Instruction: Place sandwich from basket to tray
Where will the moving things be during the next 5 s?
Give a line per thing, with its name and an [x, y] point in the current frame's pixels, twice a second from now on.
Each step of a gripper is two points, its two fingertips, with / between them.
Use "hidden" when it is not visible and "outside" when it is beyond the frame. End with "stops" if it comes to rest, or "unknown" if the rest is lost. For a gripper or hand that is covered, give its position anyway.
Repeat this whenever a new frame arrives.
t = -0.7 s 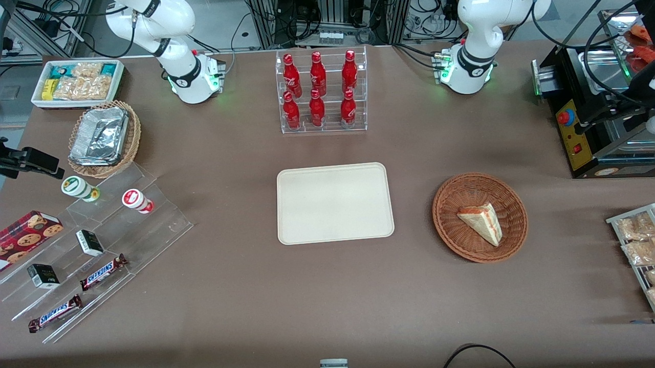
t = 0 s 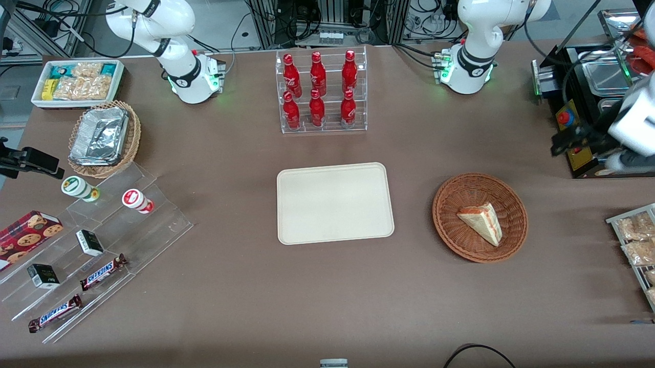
triangular sandwich: [482, 222] [482, 222] [482, 222] [482, 222] [482, 222] [491, 223] [453, 221] [383, 215] [346, 210] [335, 212] [335, 213]
gripper: [553, 155]/[594, 152] [521, 199]/[553, 190] [495, 214]/[516, 198] [482, 223]/[501, 206] [477, 225]/[492, 211] [489, 221]/[496, 216] [472, 218]/[477, 215] [374, 200]/[380, 200] [335, 200]/[340, 200] [333, 204]/[337, 204] [323, 204]/[344, 204]

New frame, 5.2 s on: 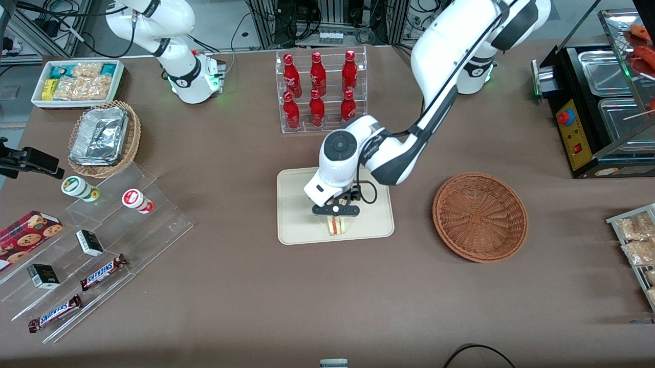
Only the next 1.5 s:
gripper: [320, 201]/[347, 202] [348, 190]/[382, 184] [431, 183]/[468, 172] [501, 149]/[543, 143]

